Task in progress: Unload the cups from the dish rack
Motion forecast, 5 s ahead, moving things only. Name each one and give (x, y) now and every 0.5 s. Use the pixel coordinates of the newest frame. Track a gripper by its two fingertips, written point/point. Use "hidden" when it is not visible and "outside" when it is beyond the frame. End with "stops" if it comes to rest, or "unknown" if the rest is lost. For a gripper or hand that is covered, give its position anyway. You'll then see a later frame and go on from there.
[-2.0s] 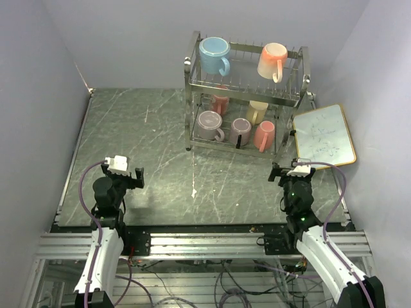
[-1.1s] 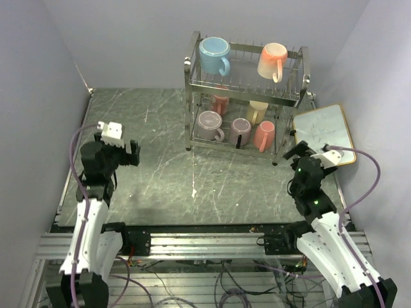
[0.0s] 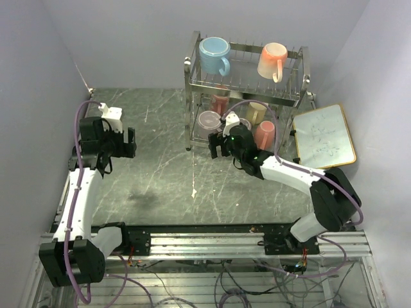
wide lilac-grey mug: (210, 126) (210, 126) (209, 126) (208, 126) (209, 126) (211, 124) (204, 133) (182, 148) (169, 152) (160, 156) (156, 156)
robot's left gripper: (115, 143)/(136, 146) (116, 142)/(136, 146) (123, 145)/(139, 150) (124, 144)/(140, 149) (124, 145)/(140, 150) (122, 147)/(139, 154) (122, 147)/(141, 160) (135, 149)/(150, 168) (139, 149)/(152, 169) (141, 147)/(152, 163) (149, 149)/(150, 150)
robot's right gripper: (209, 146)/(228, 138) (212, 144)/(225, 138) (213, 137)/(223, 133) (211, 138)/(219, 134) (214, 137)/(216, 136) (217, 135)/(220, 134) (210, 143)/(214, 143) (187, 162)/(189, 162) (170, 165)/(171, 167) (168, 169)/(168, 172) (163, 174)/(162, 176)

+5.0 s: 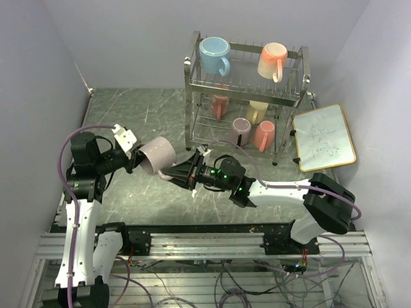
wide lilac-grey mug: (157, 157) (148, 145) (153, 128) (156, 120) stops
mauve mug with black handle: (240, 132) (240, 132) (240, 132) (240, 132) (240, 132) (241, 132) (243, 132) (234, 137) (208, 142) (186, 153) (172, 151)
robot's left gripper: (149, 149)/(150, 151) (137, 141)/(139, 142) (137, 121)/(139, 122) (146, 120)/(148, 120) (141, 109)/(153, 112) (135, 92)/(155, 98) (131, 126)/(150, 132) (124, 138)/(143, 148) (135, 148)/(149, 166) (144, 143)/(155, 163) (144, 150)/(156, 172)
robot's right gripper: (164, 173)/(164, 175) (182, 150)/(186, 159) (221, 139)/(238, 145) (238, 139)/(254, 143) (237, 140)/(249, 142) (237, 139)/(242, 140) (240, 138)/(243, 138) (233, 138)/(235, 138) (212, 143)/(215, 143) (181, 145)/(182, 147) (168, 143)/(169, 145)

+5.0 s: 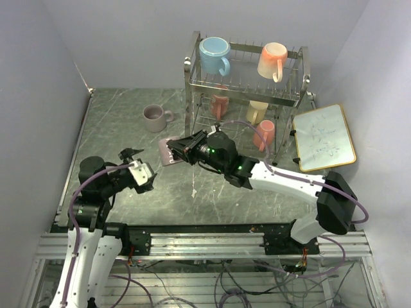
mauve mug with black handle: (171, 151) (159, 146) (148, 146) (148, 147) (141, 142) (126, 130) (125, 124) (124, 121) stops
robot's left gripper: (144, 150)/(156, 173) (143, 151)/(157, 170) (134, 142)/(147, 153) (135, 143)/(135, 143) (131, 139)/(131, 139) (116, 127)/(116, 128) (117, 125)/(118, 125) (114, 120)/(120, 122) (100, 98)/(117, 104) (109, 116)/(128, 124) (116, 134)/(134, 144)
robot's right gripper: (168, 143)/(169, 144) (153, 138)/(154, 140) (144, 138)/(144, 140) (146, 137)/(146, 139) (172, 133)/(179, 146) (212, 138)/(230, 143) (240, 133)/(260, 137) (250, 134)/(271, 138) (256, 134)/(277, 138) (259, 139)/(275, 142) (260, 139)/(273, 141)

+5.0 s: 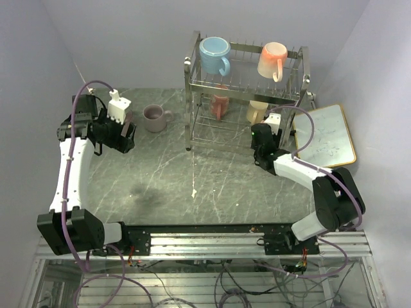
plain coral mug: (264, 135) (261, 133) (257, 130) (246, 126) (212, 146) (181, 162) (160, 169) (147, 168) (136, 169) (120, 166) (117, 164)
robot's left gripper: (117, 135)/(134, 145) (119, 141)/(136, 153) (120, 144)/(137, 156) (119, 140)/(137, 155) (130, 145)/(144, 164) (139, 149)/(150, 170) (144, 157)/(152, 178) (146, 157)/(147, 160) (127, 164)/(129, 166) (111, 165)/(114, 166) (107, 162)/(109, 163)
robot's right gripper: (260, 139)/(272, 141) (263, 139)/(265, 140) (256, 139)/(258, 139) (248, 132)/(250, 133) (215, 155)/(217, 156) (184, 171)/(185, 172) (168, 176)/(169, 178) (154, 182)/(154, 184) (175, 160)/(176, 169) (207, 147)/(219, 155) (223, 145)/(239, 150)

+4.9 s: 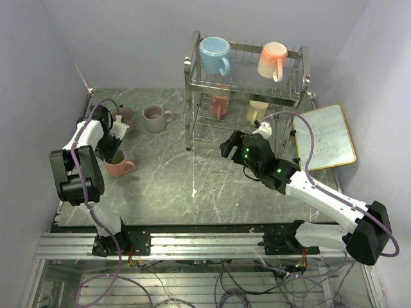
robot's left gripper: (107, 163)/(110, 164) (101, 156)/(111, 161) (90, 136)/(111, 145) (90, 135)/(112, 145) (96, 143)/(117, 153) (99, 142)/(119, 152) (98, 142)/(119, 152) (99, 143)/(120, 153) (102, 144)/(122, 154) (105, 142)/(125, 152) (105, 141)/(125, 151)
robot's right gripper: (222, 145)/(238, 150) (226, 144)/(244, 147) (221, 136)/(239, 136) (213, 118)/(229, 118) (215, 120)/(228, 119) (220, 124)/(221, 124) (229, 132)/(230, 132) (232, 122)/(234, 122) (221, 128)/(234, 127) (218, 116)/(227, 116) (220, 116)/(223, 115)

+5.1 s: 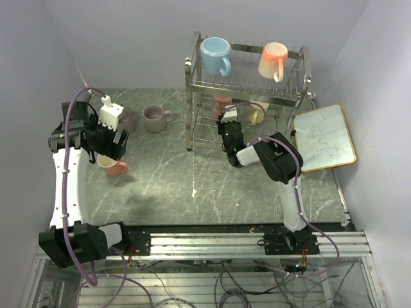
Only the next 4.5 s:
pink patterned mug: (222, 105) (223, 116) (224, 114) (218, 117) (208, 132) (183, 146) (174, 152) (167, 158) (155, 159) (154, 159)
robot's left gripper: (105, 141)/(125, 151) (105, 143)/(125, 153) (107, 149)/(126, 159) (112, 157)/(130, 170) (122, 154)/(137, 171) (133, 149)/(144, 169) (135, 153)/(144, 174) (137, 151)/(145, 171) (141, 151)/(146, 163) (141, 151)/(141, 151)
robot's right gripper: (221, 117)/(224, 117) (222, 130)/(226, 129) (224, 124)/(227, 124) (216, 133)/(220, 133) (206, 148)/(209, 148) (184, 160)/(185, 161) (175, 164)/(176, 166) (171, 169)/(171, 171) (159, 168)/(159, 171) (156, 166)/(155, 169)

